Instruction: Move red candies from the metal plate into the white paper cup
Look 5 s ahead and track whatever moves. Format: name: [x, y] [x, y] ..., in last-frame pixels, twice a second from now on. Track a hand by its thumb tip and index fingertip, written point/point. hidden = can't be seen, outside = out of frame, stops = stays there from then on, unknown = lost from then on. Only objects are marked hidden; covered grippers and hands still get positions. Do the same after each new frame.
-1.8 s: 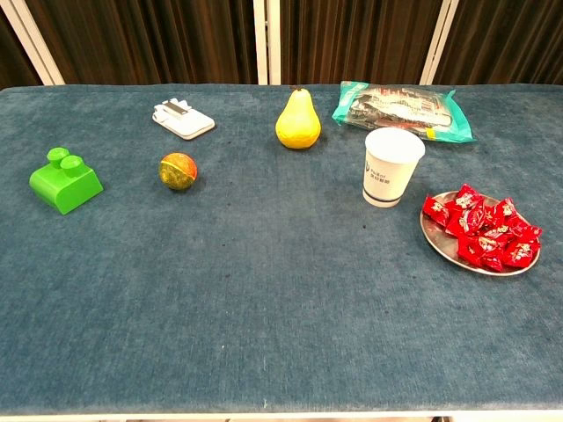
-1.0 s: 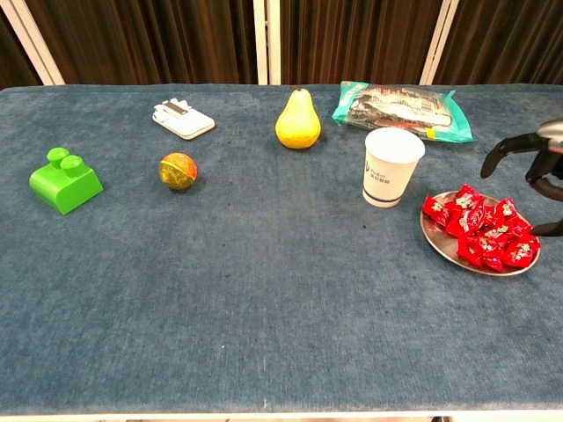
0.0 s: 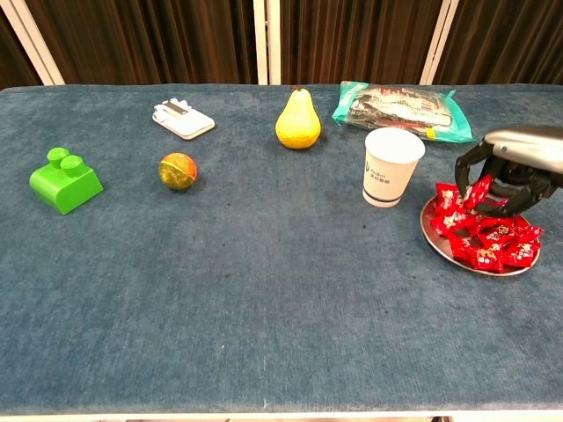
red candy: [477, 192] [442, 138] [406, 142] [389, 162] [388, 163] [388, 163] [388, 163] hidden hidden hidden hidden
red candy: [484, 258] [484, 258] [484, 258] [484, 258] [484, 258] [482, 255] [478, 230] [458, 129] [403, 115] hidden hidden
five-fingered robot hand: [478, 207]/[464, 193] [441, 153]/[430, 140] [416, 143]/[399, 121] [454, 152]/[429, 113] [492, 227]/[462, 187] [495, 262]/[466, 229] [483, 241]/[467, 227] [458, 143]/[448, 135] [403, 128]/[394, 124] [417, 143]/[395, 100] [448, 186]/[427, 148]

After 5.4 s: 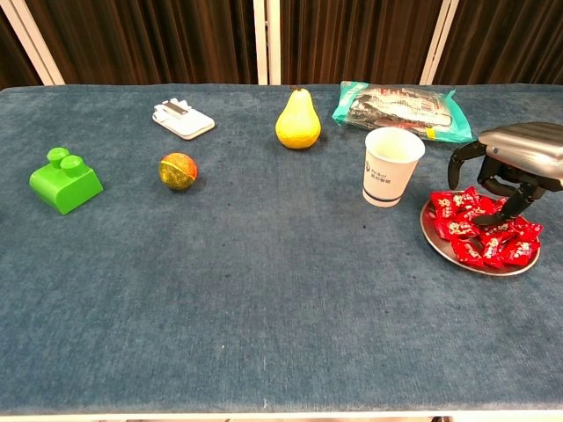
metal plate: [479, 233] [485, 235] [490, 239] stops
red candy: [442, 204] [442, 207] [452, 202] [436, 160] [402, 113] [382, 148] hidden hidden hidden hidden hidden
red candy: [456, 228] [447, 236] [453, 243] [457, 246] [457, 246] [457, 246] [457, 246] [457, 246] [462, 237] [438, 183] [398, 128]
red candy: [467, 252] [472, 254] [479, 258] [481, 259] [481, 259] [481, 259] [481, 259] [482, 260] [485, 262] stops
red candy: [528, 229] [531, 229] [537, 234] stops
red candy: [493, 252] [496, 253] [501, 256] [502, 258] [502, 258] [502, 258] [502, 258] [503, 260] [506, 261] stops
red candy: [519, 252] [524, 251] [529, 255] [530, 258] stops
five-fingered robot hand: [473, 221]/[453, 186] [458, 226]/[437, 196] [451, 219]/[443, 197] [426, 175]/[428, 157] [391, 128]/[392, 111] [400, 128]/[388, 110] [457, 191]/[435, 166] [475, 241]/[450, 214] [465, 246]/[454, 223] [434, 193]/[432, 174] [400, 130]/[396, 110]

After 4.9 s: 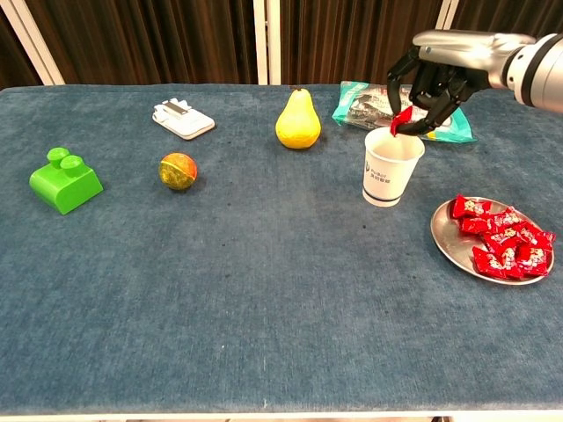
red candy: [401, 120] [385, 158] stops
red candy: [478, 225] [478, 225] [477, 225] [480, 226] [494, 224] [456, 152] [417, 127] [393, 153] [388, 158] stops
red candy: [487, 262] [487, 262] [488, 262] [488, 262] [486, 261] [485, 261] [485, 261] [485, 261] [485, 261] [485, 263] [474, 225]
five-fingered robot hand: [398, 129]/[397, 113] [411, 131]/[391, 99] [497, 216]/[473, 186] [487, 242]/[467, 216] [478, 234]/[476, 220] [435, 160]/[439, 151] [407, 124]/[404, 109] [403, 132]/[386, 107] [479, 202]/[451, 174] [505, 270]/[476, 249] [484, 236]/[463, 218]

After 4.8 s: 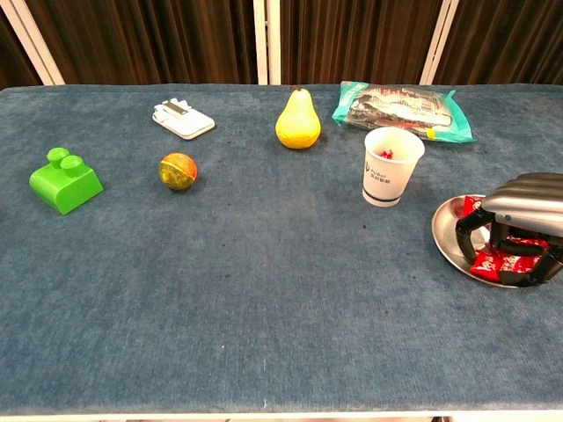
red candy: [486, 266] [456, 164] [410, 137] [388, 147] stops
red candy: [540, 239] [541, 239] [541, 239] [541, 239] [541, 239] [539, 239] [540, 239] [539, 240] [529, 231] [471, 141] [407, 134]
red candy: [508, 242] [508, 242] [508, 242] [508, 242] [508, 242] [507, 242] [508, 241] [508, 241] [500, 240] [492, 239] [491, 238]
red candy: [509, 266] [509, 266] [509, 266] [509, 266] [509, 266] [509, 266] [508, 264] [503, 263] [499, 262] stops
five-fingered robot hand: [499, 276]/[472, 260] [462, 175]/[448, 154] [418, 137]/[404, 115] [449, 144]/[428, 119] [525, 197]/[506, 174] [547, 236]/[528, 215] [543, 245]/[524, 224] [537, 249]/[525, 228] [526, 240]/[517, 222] [470, 149]/[463, 130] [406, 139]/[401, 122]

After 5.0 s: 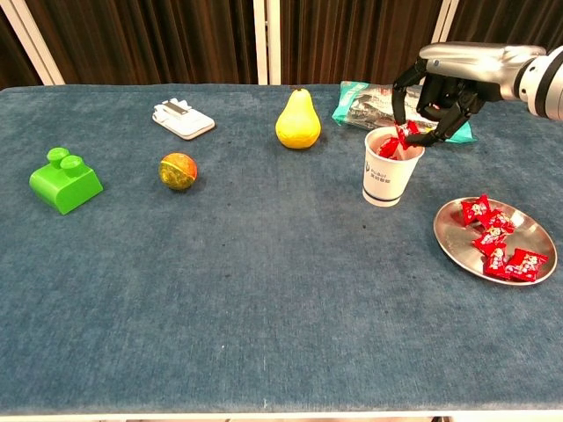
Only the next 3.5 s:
red candy: [407, 134] [398, 156] stops
red candy: [491, 238] [491, 238] [491, 238] [490, 238] [496, 223] [444, 142] [397, 132] [378, 145]
red candy: [496, 261] [496, 261] [496, 261] [496, 261] [488, 259] stops
five-fingered robot hand: [406, 139]/[401, 122] [419, 150]/[392, 113] [533, 222]/[505, 194] [510, 244]/[484, 218] [495, 233]/[488, 211] [434, 153]/[439, 131] [393, 139]/[393, 119] [389, 138]/[375, 119]

